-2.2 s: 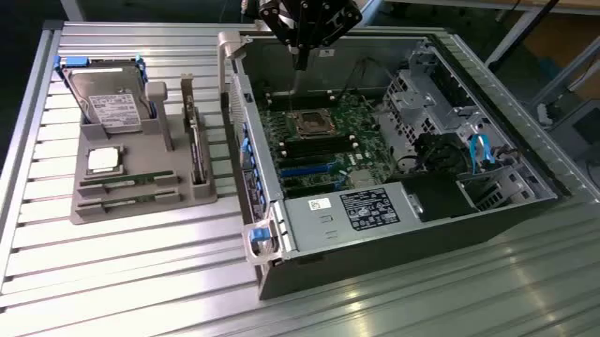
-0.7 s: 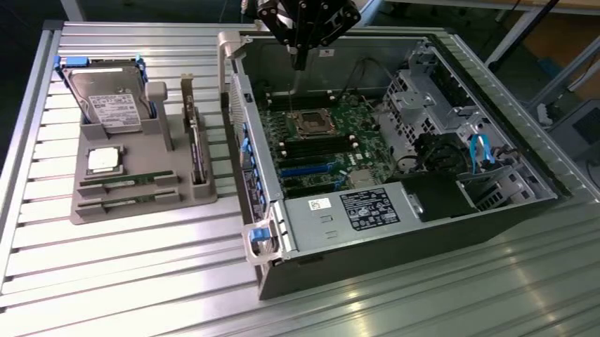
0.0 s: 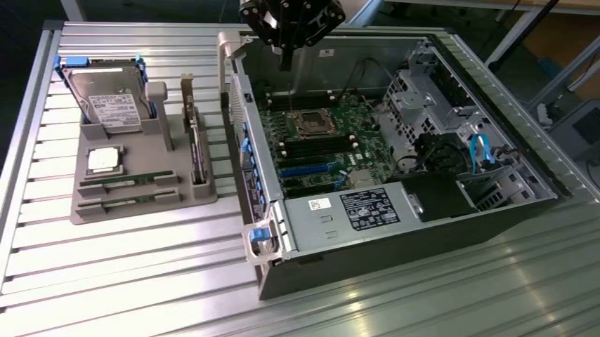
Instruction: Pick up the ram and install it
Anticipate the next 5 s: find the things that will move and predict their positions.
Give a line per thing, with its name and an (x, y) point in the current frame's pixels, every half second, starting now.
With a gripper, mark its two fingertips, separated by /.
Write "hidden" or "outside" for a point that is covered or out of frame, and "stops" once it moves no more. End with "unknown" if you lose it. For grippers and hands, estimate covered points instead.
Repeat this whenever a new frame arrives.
black two-finger gripper: (282, 70)/(288, 70) (265, 71)/(270, 71) (250, 71)/(256, 71) (233, 72)/(239, 72) (216, 72)/(222, 72) (197, 73)/(204, 73) (179, 73)/(186, 73) (161, 74)/(168, 74) (135, 75)/(142, 75) (103, 76)/(110, 76) (92, 76)/(100, 76)

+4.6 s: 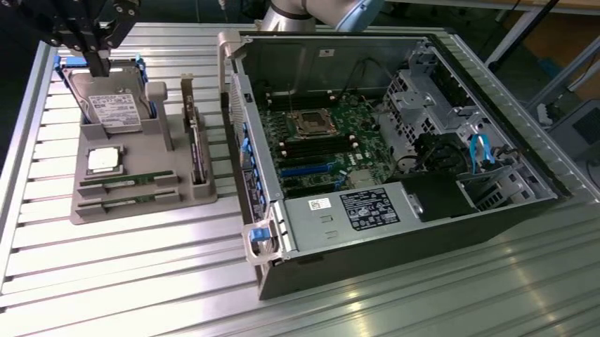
black two-finger gripper: (97, 76)/(104, 76) (91, 76)/(99, 76) (88, 78)/(95, 77) (87, 82)/(94, 81) (86, 86)/(94, 85) stops

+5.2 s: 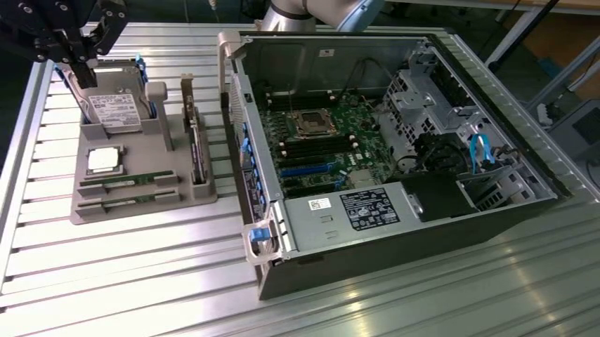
black two-finger gripper: (85, 88)/(93, 86) (85, 88)/(92, 86) (84, 88)/(92, 86) (84, 89)/(91, 86) (83, 89)/(91, 86) (82, 89)/(89, 86) (81, 89)/(87, 86) (80, 89)/(85, 87) (79, 90)/(84, 87) stops

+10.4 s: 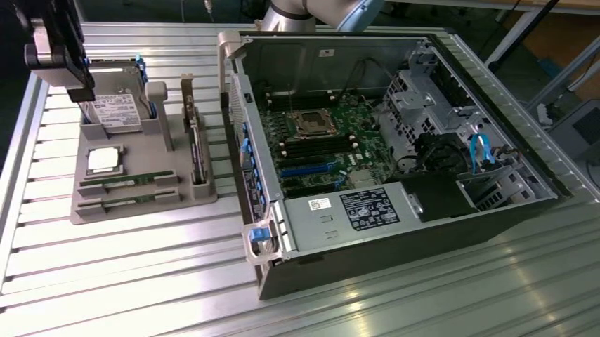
black two-finger gripper: (83, 101)/(84, 98) (83, 102)/(84, 99) (86, 107)/(87, 104) (89, 112)/(90, 109) (92, 118)/(93, 115) (94, 123)/(95, 120) (97, 129)/(98, 126) (99, 134)/(100, 131) (103, 142)/(104, 139) (106, 148)/(107, 145) (108, 153)/(109, 150)

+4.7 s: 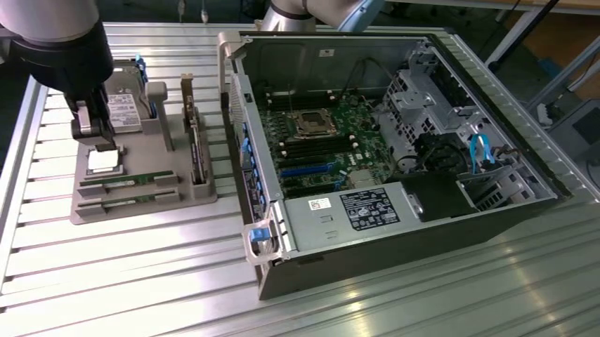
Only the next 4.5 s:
black two-finger gripper: (107, 150)/(108, 147) (109, 155)/(110, 152) (112, 161)/(113, 158) (114, 166)/(115, 163) (116, 169)/(117, 167) (117, 171)/(118, 169) (116, 172)/(117, 169) (115, 175)/(116, 172) (114, 179)/(115, 176) (113, 185)/(114, 182)

